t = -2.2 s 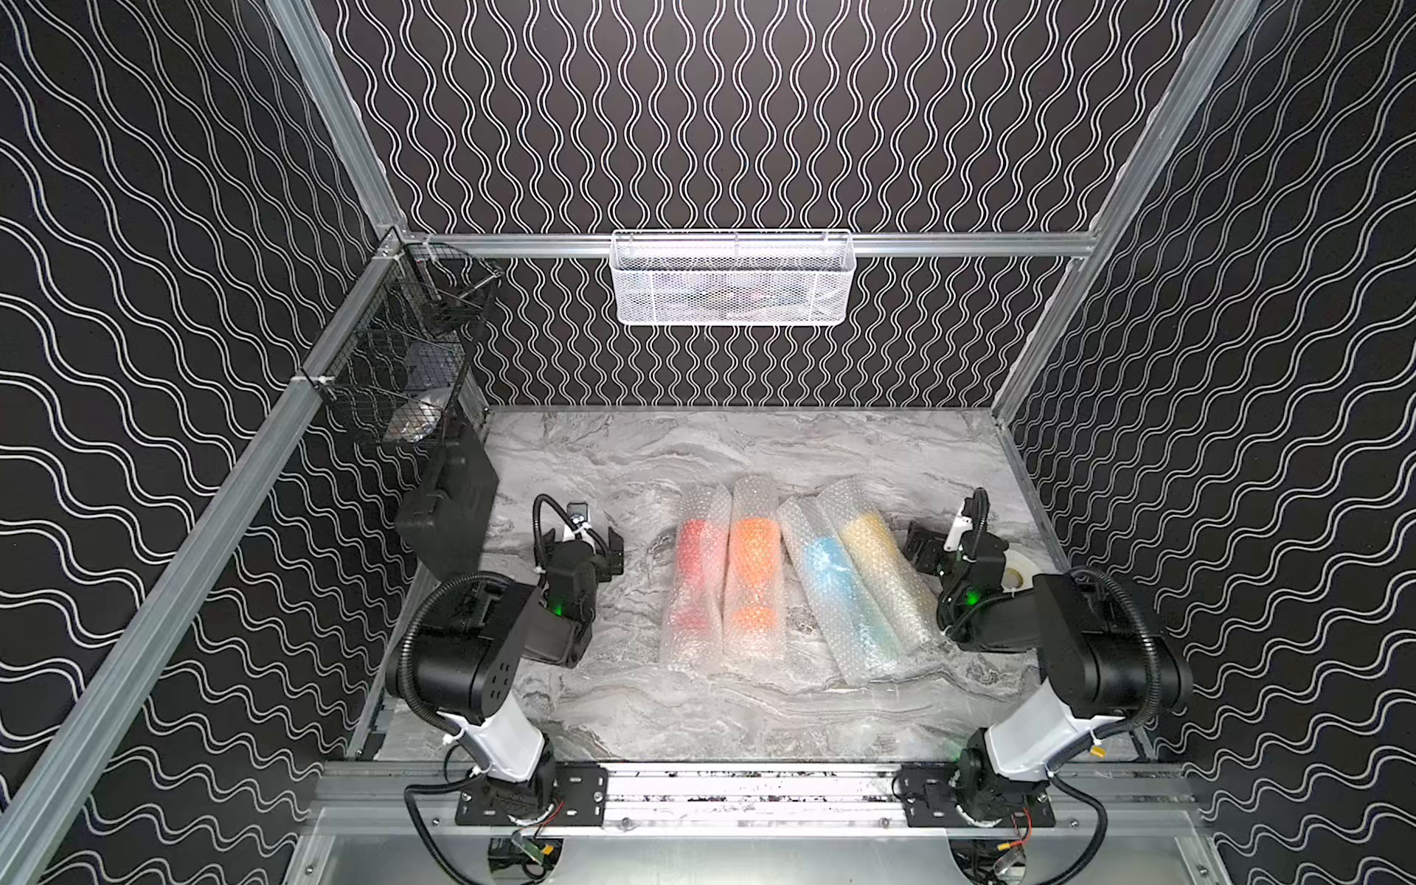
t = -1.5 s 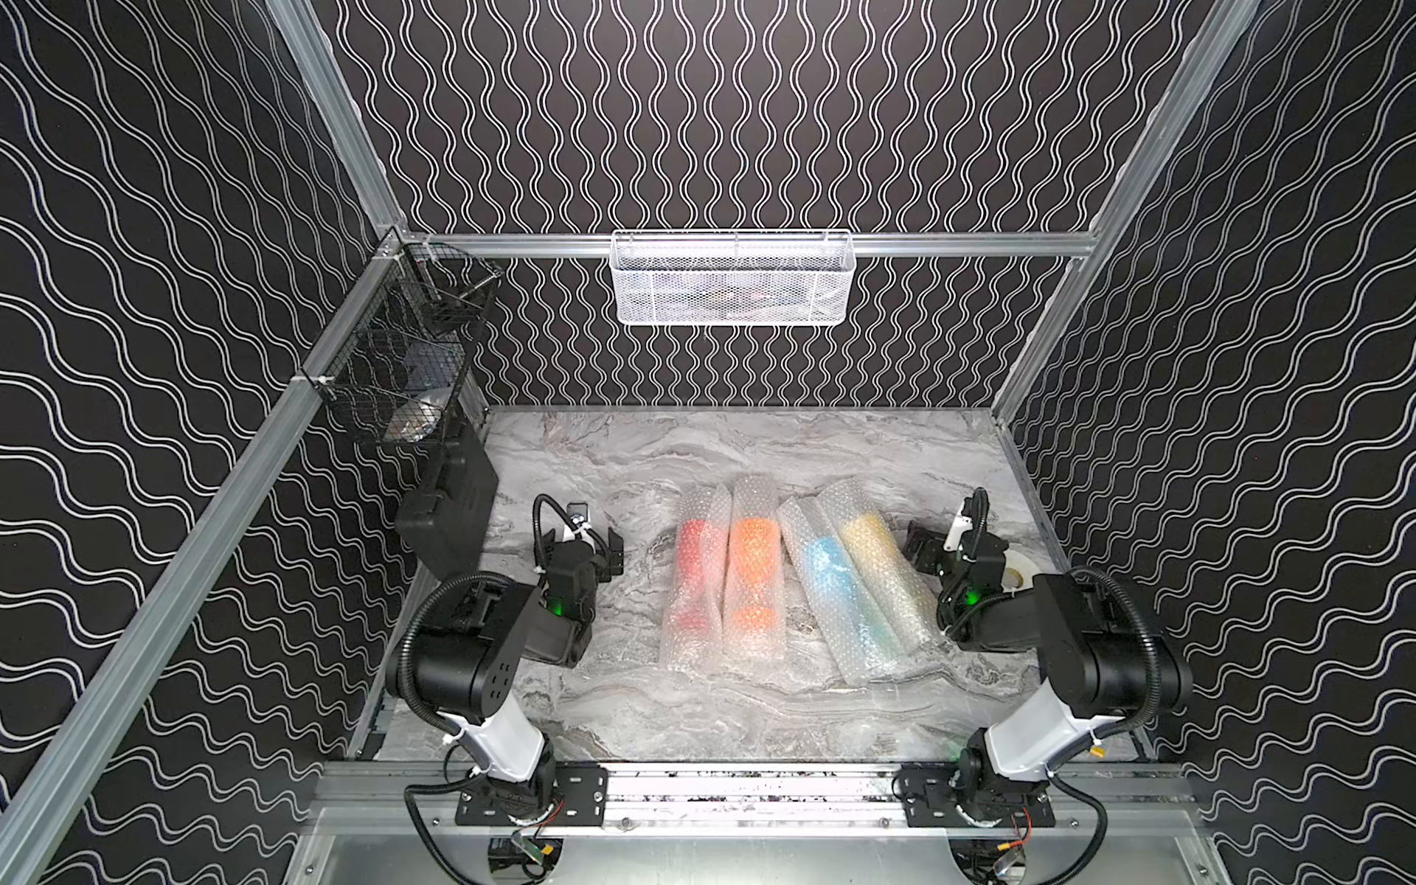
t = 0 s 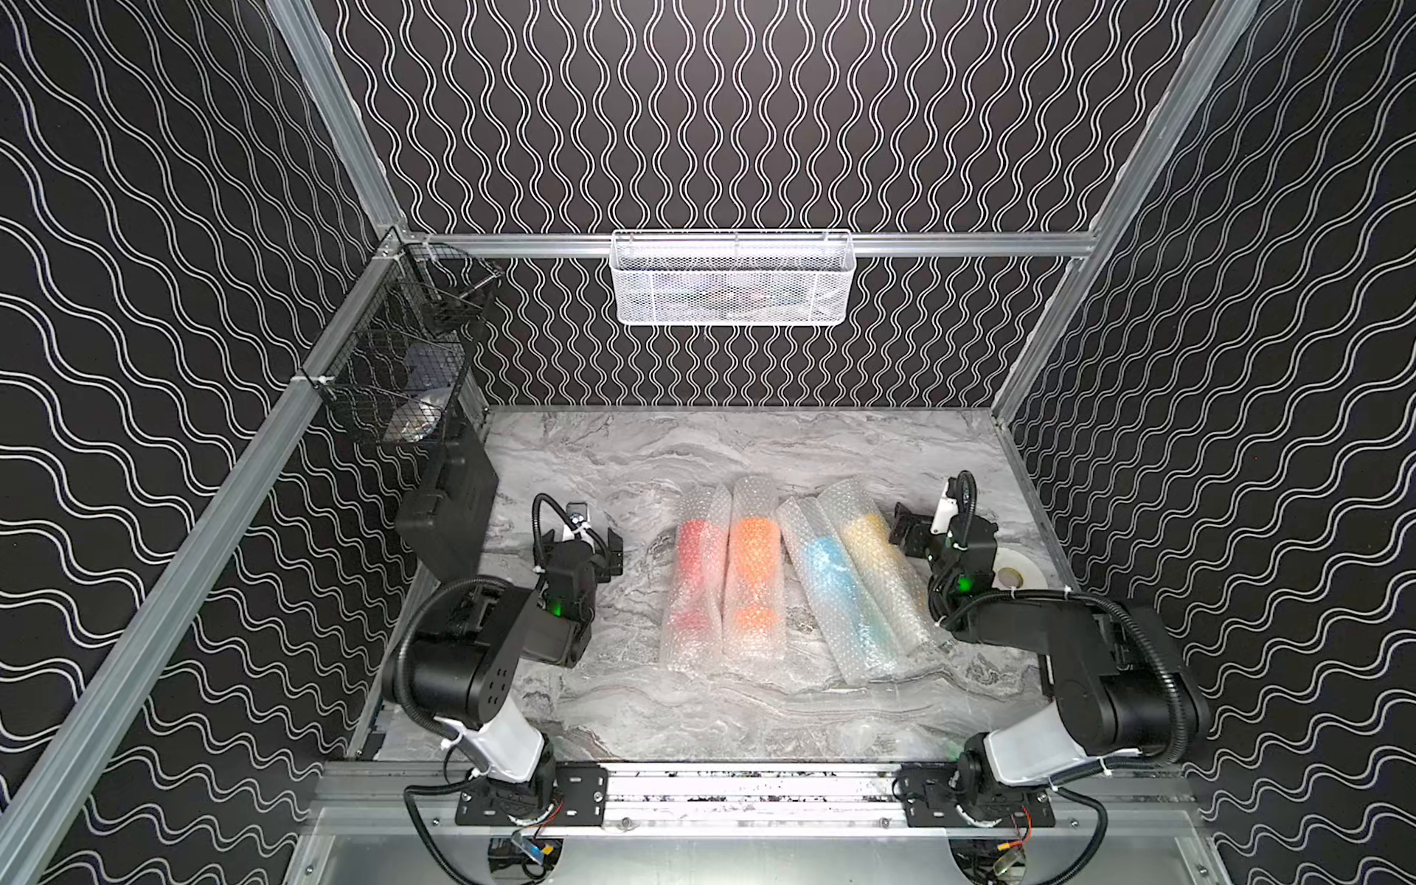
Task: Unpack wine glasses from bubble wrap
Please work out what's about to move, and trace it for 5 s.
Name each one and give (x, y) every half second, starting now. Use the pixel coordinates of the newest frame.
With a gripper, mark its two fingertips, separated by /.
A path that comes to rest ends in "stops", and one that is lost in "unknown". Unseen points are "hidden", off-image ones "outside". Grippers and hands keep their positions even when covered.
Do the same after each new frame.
robot's left gripper: (554, 532)/(608, 531) (544, 486)/(600, 476) (589, 531)/(639, 516) (621, 558)/(665, 542) (646, 573)/(682, 562) (669, 585)/(703, 578) (675, 583)/(706, 578) (683, 578)/(713, 575) (697, 573)/(706, 572) (684, 568)/(685, 568) (673, 575)/(674, 575)
robot's right gripper: (901, 507)/(954, 515) (893, 462)/(942, 479) (756, 503)/(799, 507) (697, 554)/(732, 548) (691, 567)/(718, 558) (716, 571)/(730, 566) (723, 569)/(727, 568) (721, 566)/(722, 566) (723, 565)/(724, 565) (718, 564)/(719, 564) (699, 570)/(711, 568)

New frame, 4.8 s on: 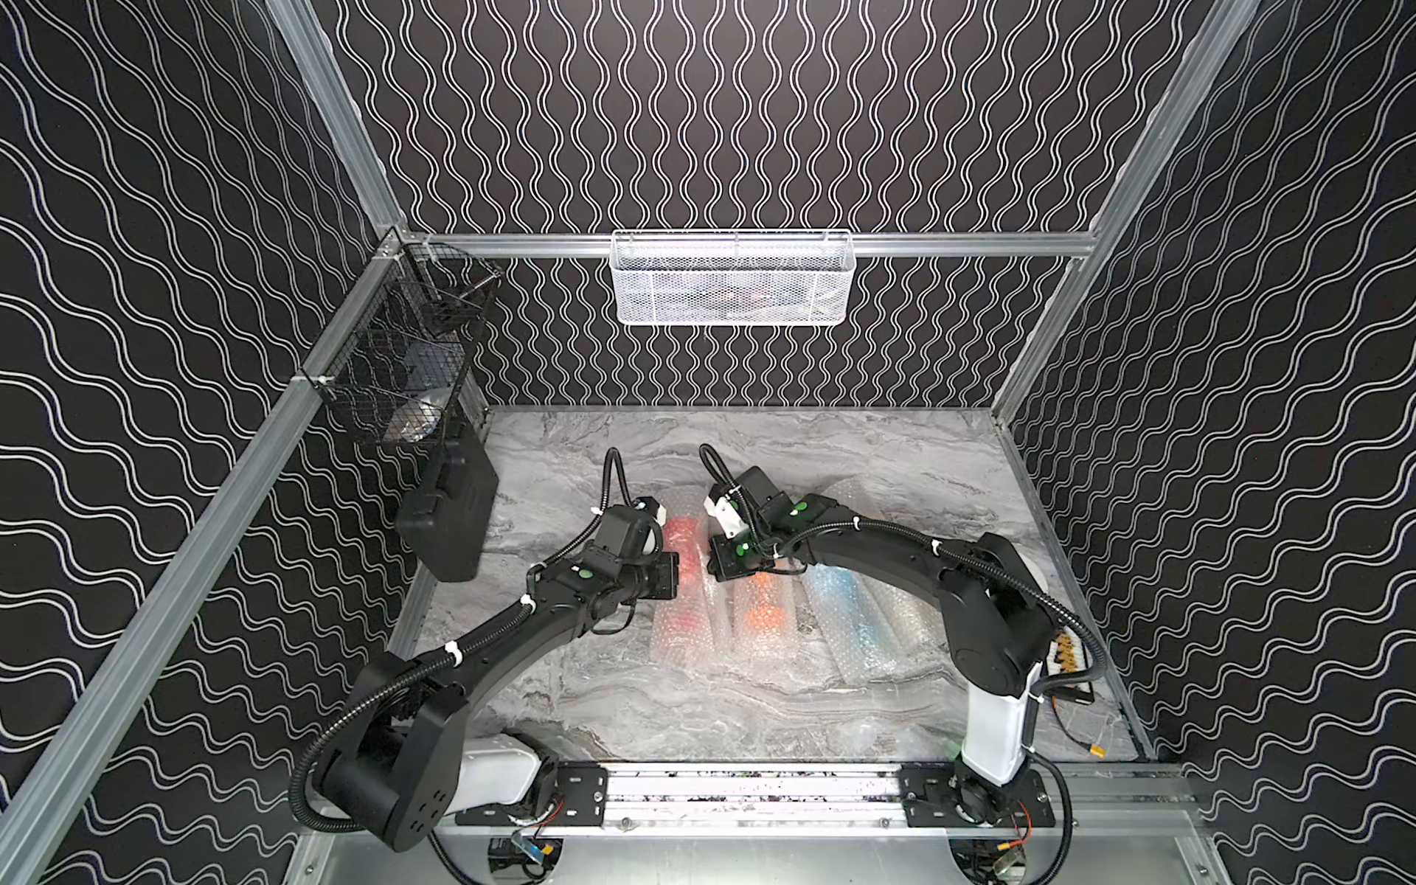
robot's right gripper: (708, 570)/(711, 569) (692, 557)/(705, 553) (693, 559)/(704, 555) (701, 564)/(703, 563) (704, 562)/(706, 561) (702, 562)/(703, 562) (697, 562)/(698, 562) (699, 564)/(700, 564) (685, 549)/(698, 546) (682, 561)/(697, 557) (679, 567)/(689, 565)

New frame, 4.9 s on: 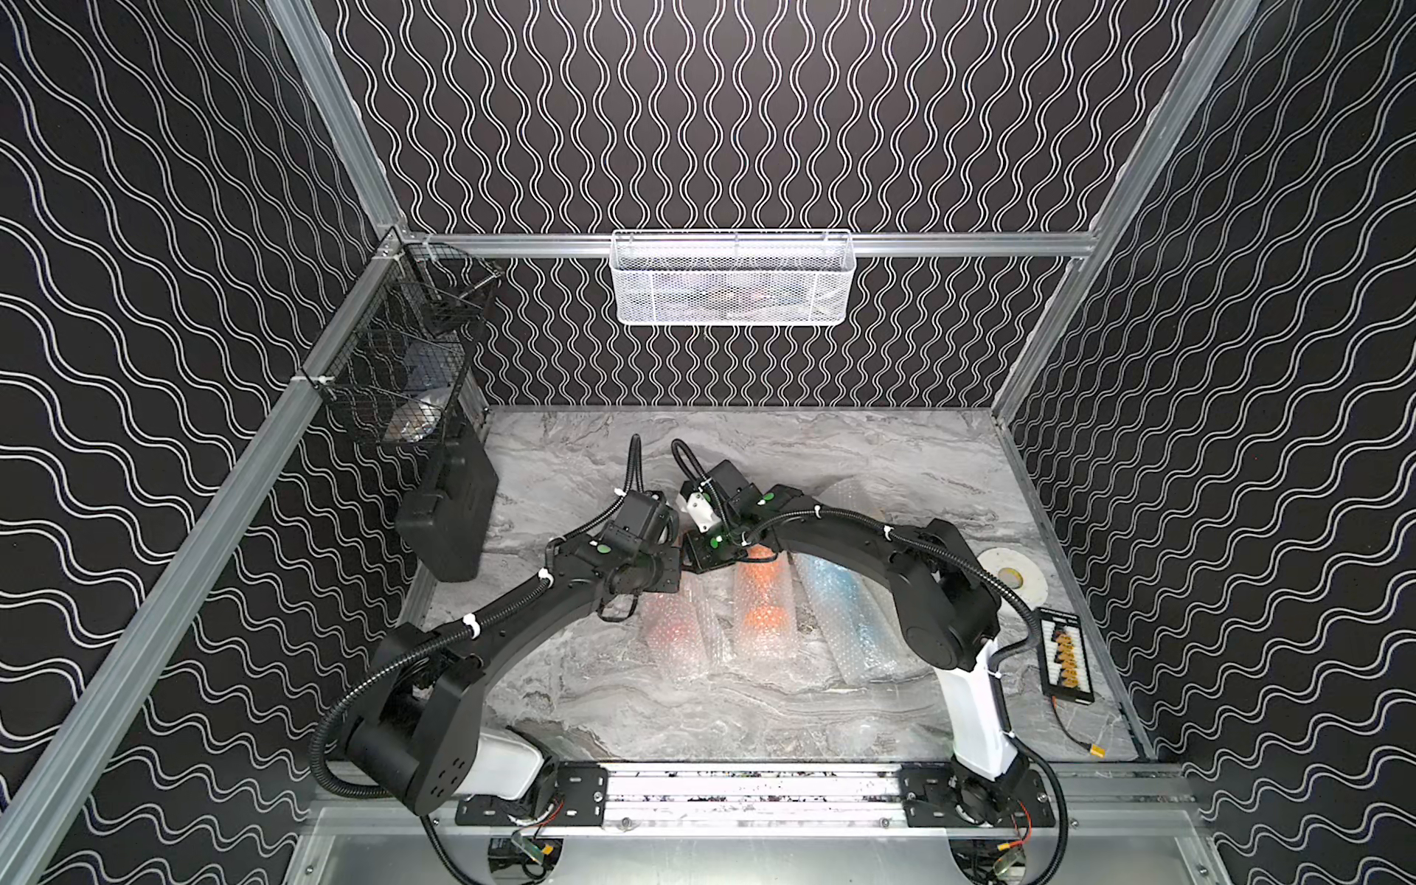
red wine glass: (666, 580) (666, 582) (663, 582) (659, 581) (656, 580) (651, 568) (642, 548) (634, 514) (631, 482) (636, 463) (641, 465)
bubble wrap sheet of the red glass: (675, 586) (675, 586) (673, 585) (675, 584) (677, 584) (673, 573) (662, 553) (658, 517) (654, 486) (660, 469) (661, 469)
robot's left gripper: (668, 570)/(670, 570) (666, 570)/(667, 570) (655, 573)/(657, 573) (649, 574)/(650, 574) (641, 578)/(643, 578) (638, 572)/(639, 572) (624, 545)/(625, 544) (609, 511)/(610, 511) (608, 476)/(609, 476) (614, 461)/(615, 461) (611, 455)/(623, 451)
robot's right gripper: (678, 566)/(691, 563) (685, 569)/(686, 568) (693, 562)/(694, 562) (699, 557)/(700, 557) (702, 557)/(703, 557) (690, 542)/(691, 542) (684, 529)/(685, 529) (680, 488)/(680, 488) (676, 463)/(677, 463) (694, 443)/(695, 444) (692, 444)/(701, 448)

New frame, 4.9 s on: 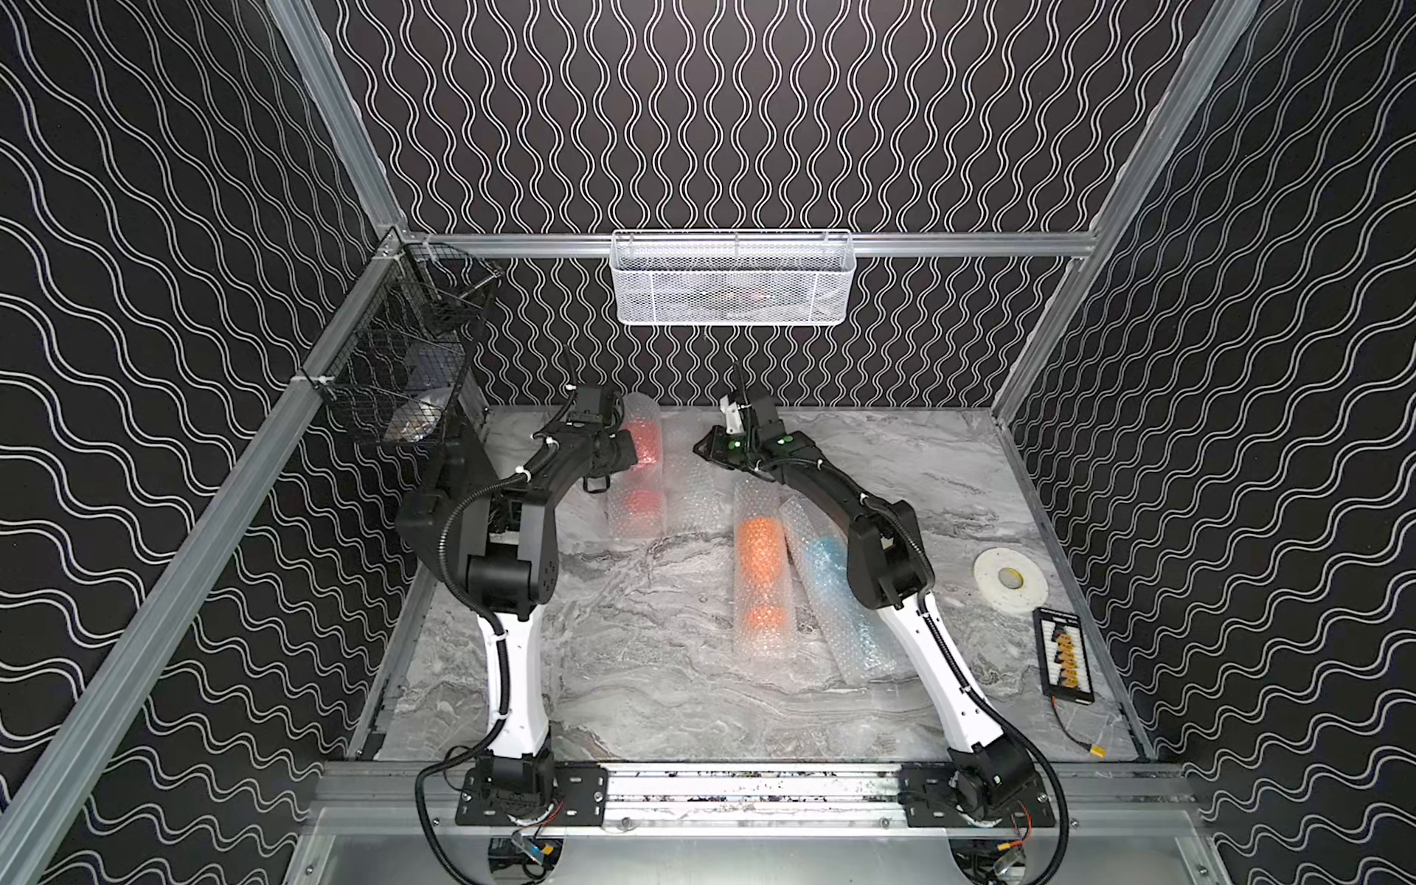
robot's left gripper: (615, 459)/(623, 457) (616, 445)/(630, 441) (651, 475)/(665, 472) (630, 481)/(643, 478) (591, 457)/(605, 454) (648, 485)/(676, 487) (631, 493)/(657, 497) (632, 494)/(634, 495) (631, 478)/(660, 484) (625, 487)/(654, 496) (634, 489)/(636, 490)
robot's right gripper: (692, 448)/(699, 450) (695, 433)/(707, 437) (675, 470)/(686, 473) (681, 484)/(692, 486) stops

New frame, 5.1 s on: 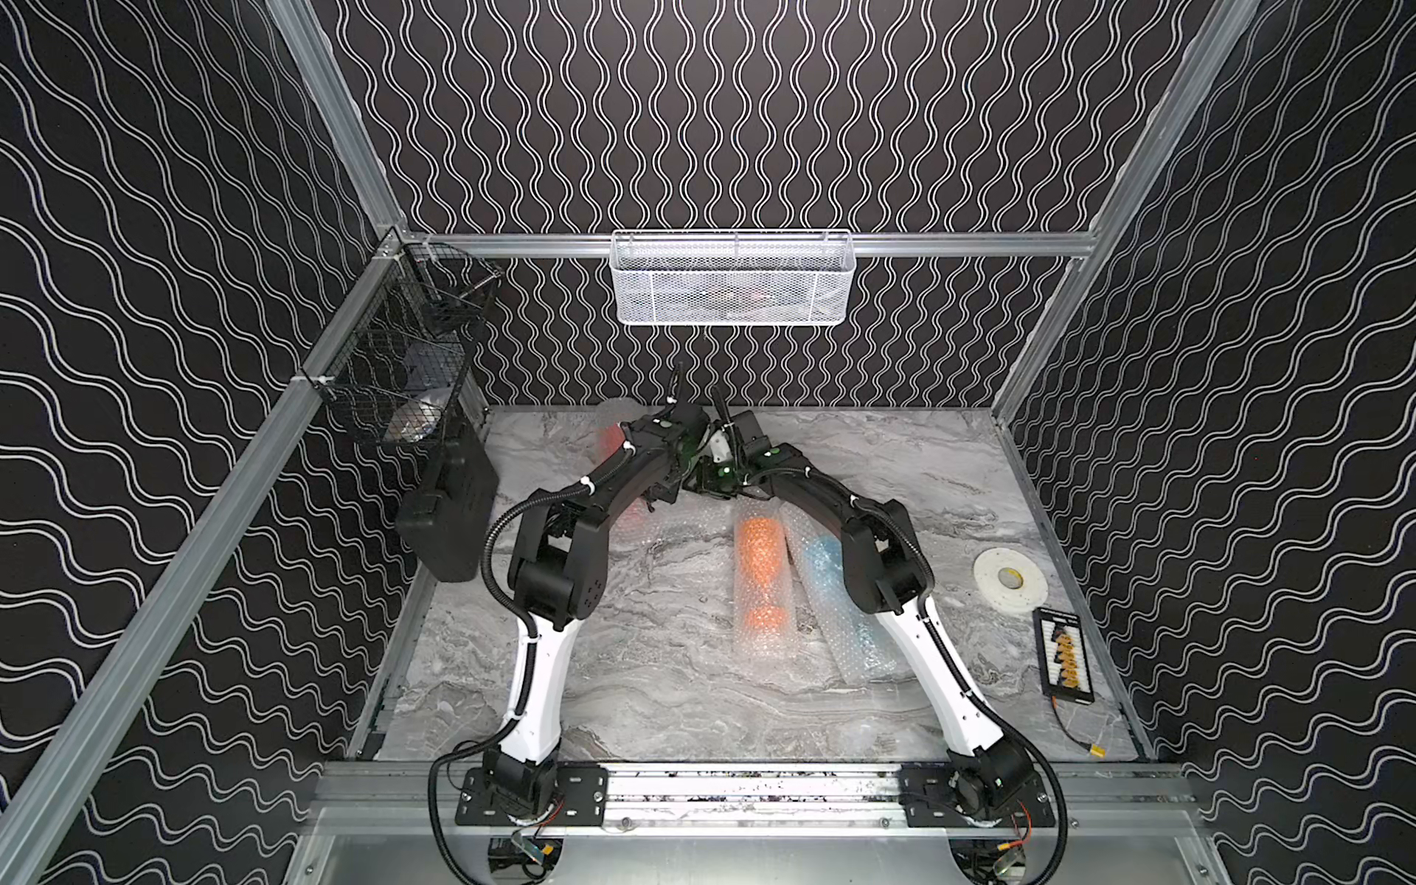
robot's left gripper: (634, 488)/(635, 488) (600, 487)/(604, 487) (556, 490)/(573, 491) (550, 470)/(575, 471) (561, 512)/(581, 509) (553, 516)/(571, 510) (548, 505)/(566, 498) (545, 489)/(567, 482) (541, 487)/(566, 479) (553, 482)/(577, 472) (558, 478)/(583, 468)

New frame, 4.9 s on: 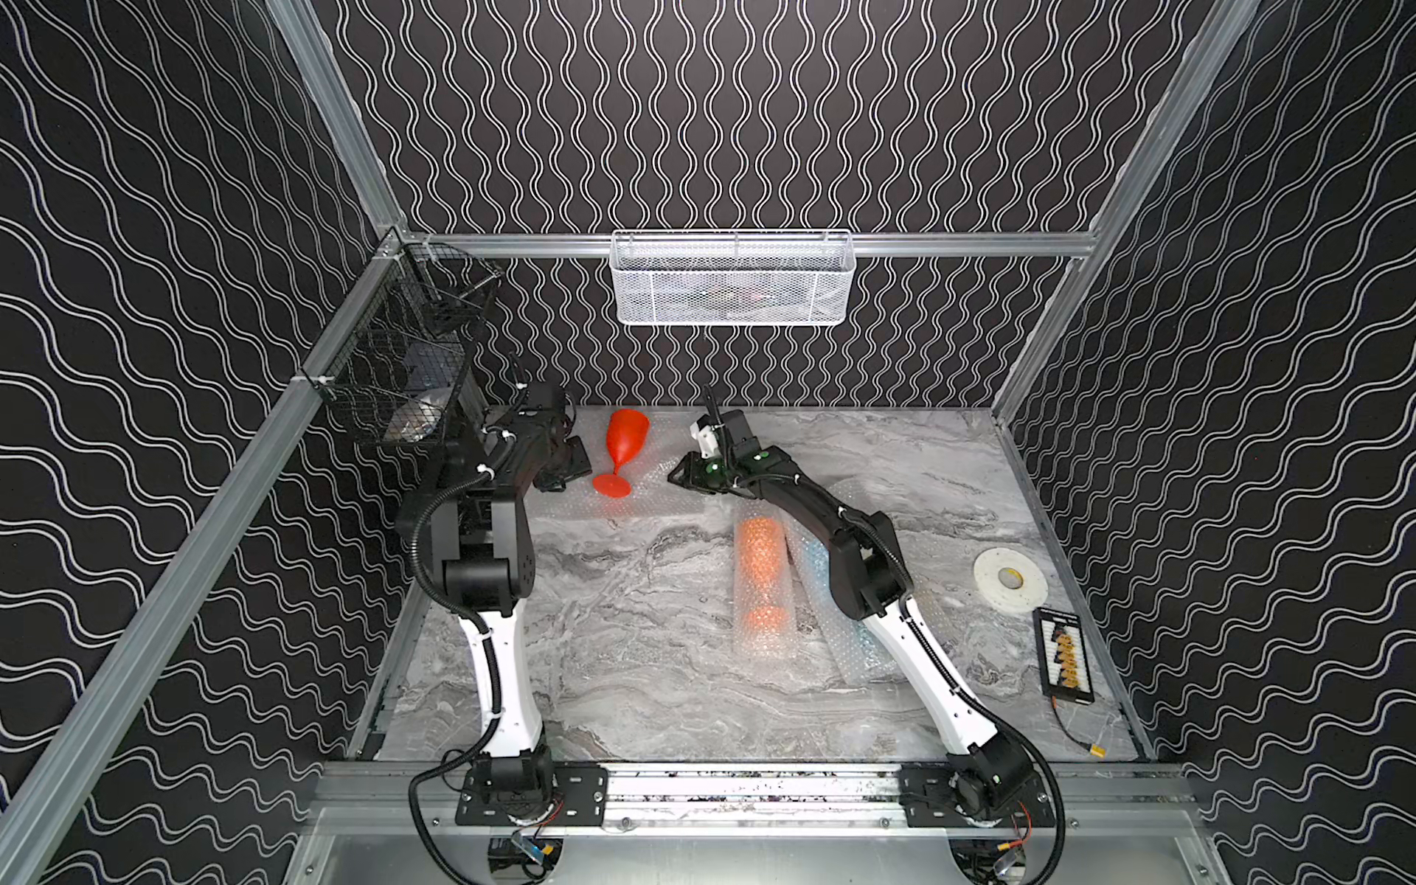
robot's left gripper: (556, 480)/(581, 470) (581, 463)/(608, 454) (608, 457)/(635, 451) (622, 463)/(652, 460) (624, 468)/(650, 465) (632, 473)/(645, 473) (635, 464)/(640, 464) (628, 463)/(650, 462) (637, 472)/(641, 472) (635, 457)/(640, 457) (638, 455)/(642, 455)
robot's right gripper: (668, 479)/(679, 482) (679, 454)/(696, 460) (701, 453)/(718, 458) stops

